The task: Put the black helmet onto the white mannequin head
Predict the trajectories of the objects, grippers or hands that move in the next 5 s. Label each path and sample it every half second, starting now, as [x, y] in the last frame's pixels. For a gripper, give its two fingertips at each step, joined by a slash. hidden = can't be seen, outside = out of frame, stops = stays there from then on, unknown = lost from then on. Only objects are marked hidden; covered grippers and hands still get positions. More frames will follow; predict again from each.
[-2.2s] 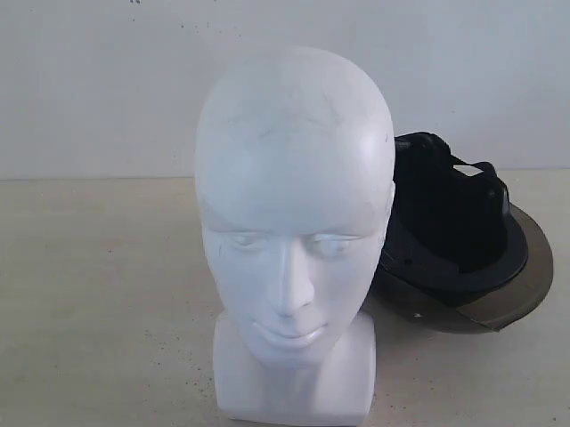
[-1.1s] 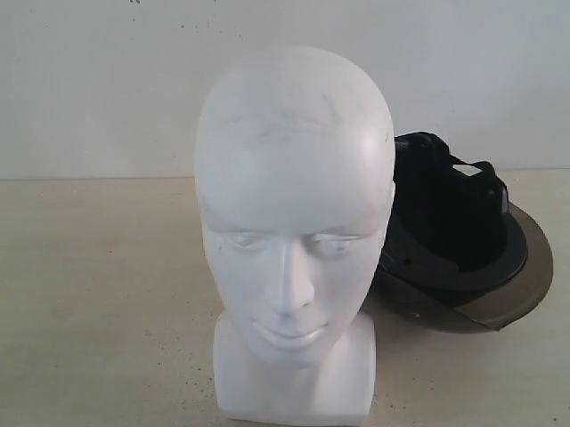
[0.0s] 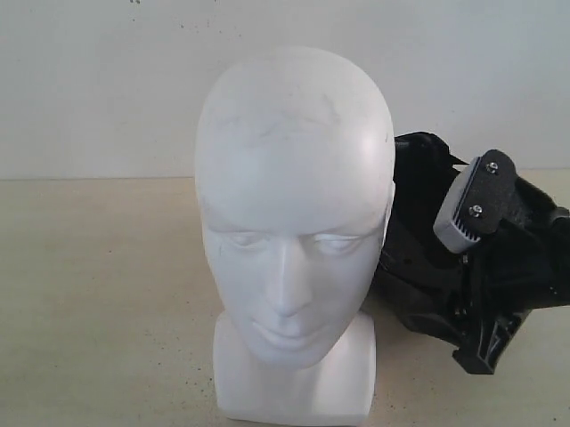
black helmet with tinted visor: [452, 237] [452, 237] [463, 250] [481, 273] [500, 296] [517, 304] [519, 302] [532, 295] [537, 301] [544, 307] [559, 295]
right gripper: [410, 271]/[399, 317] [412, 261]/[403, 297] [421, 258]/[410, 289] [434, 262]/[417, 289] [447, 266]/[424, 289] [468, 274]/[446, 295] [469, 298]/[451, 318] [476, 287]/[458, 309] [479, 277]/[460, 303] [498, 257]/[481, 283] [538, 230]/[525, 254]

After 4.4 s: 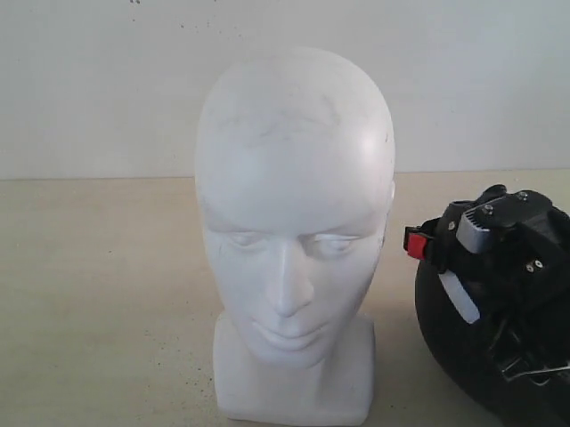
black helmet with tinted visor: [541, 310] [556, 297] [568, 285] [568, 234] [568, 183] [568, 142] hidden hidden [125, 0] [159, 0] [185, 0]
right gripper: [490, 262]/[472, 289] [530, 236]/[517, 260] [568, 209]/[561, 231] outside outside outside outside outside outside outside outside

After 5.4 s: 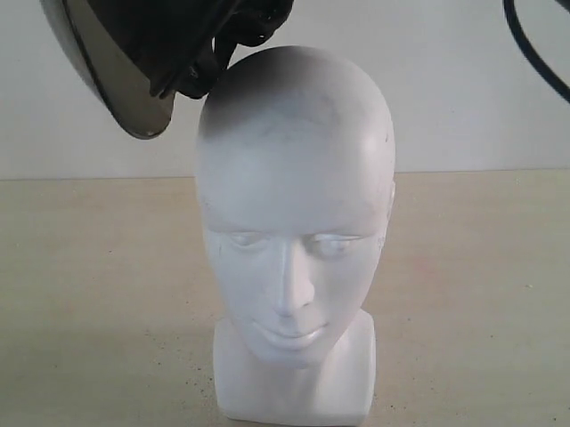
black helmet with tinted visor: [196, 0] [203, 0] [218, 4] [245, 16] [272, 36] [282, 50] [287, 62] [289, 78] [287, 93] [294, 105] [295, 123]
right gripper: outside [325, 0]/[316, 0] [343, 0]/[330, 0] [374, 0]/[356, 0] [405, 0]/[389, 4] [418, 0]/[397, 29] [428, 0]/[404, 51] [432, 9]/[410, 78] [426, 30]/[410, 107] [444, 64]/[416, 133] [449, 97]/[423, 173]

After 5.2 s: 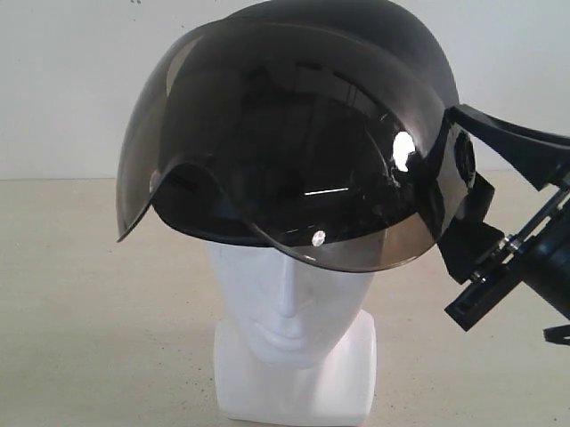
black helmet with tinted visor: [294, 132] [297, 132] [294, 132] [288, 132] [283, 132] stops
right gripper: [450, 110]/[426, 191] [464, 130]/[438, 213] [467, 134]/[437, 219] [477, 139]/[441, 220] [519, 162]/[498, 239] [566, 192]/[568, 267] outside outside outside [490, 251]/[495, 279] [409, 242]/[413, 267]

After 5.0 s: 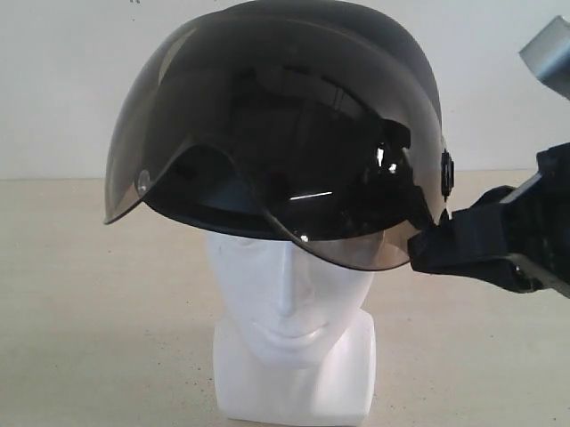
black helmet with tinted visor: [281, 132] [284, 116] stops
right gripper: [409, 242]/[413, 267] [421, 237]/[425, 262] outside outside outside outside outside outside [392, 0]/[392, 0] [352, 0]/[353, 3] [327, 0]/[328, 8]

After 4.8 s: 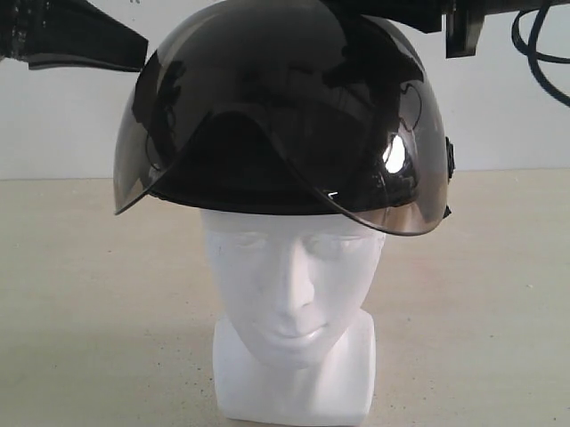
black helmet with tinted visor: [284, 116] [287, 117] [294, 120] [295, 132] [289, 156] [290, 171] [291, 175] [292, 178] [297, 176] [294, 181] [295, 182]
right gripper: [328, 0]/[330, 5] [327, 0]/[330, 12] [331, 1]/[335, 17] [317, 10]/[322, 30] [295, 42]/[298, 71] [297, 90]/[299, 123] [295, 127]/[300, 158] [295, 162]/[304, 193] [306, 196]/[319, 228] [444, 130]/[449, 158] [473, 164]/[476, 187]
left gripper: [147, 43]/[142, 69] [159, 72]/[153, 97] [168, 77]/[161, 101] [169, 83]/[162, 107] [165, 91]/[157, 116] [163, 102]/[155, 128] [162, 106]/[154, 131] [161, 111]/[153, 136] [161, 121]/[154, 147] [121, 124]/[111, 152] [99, 125]/[90, 151]

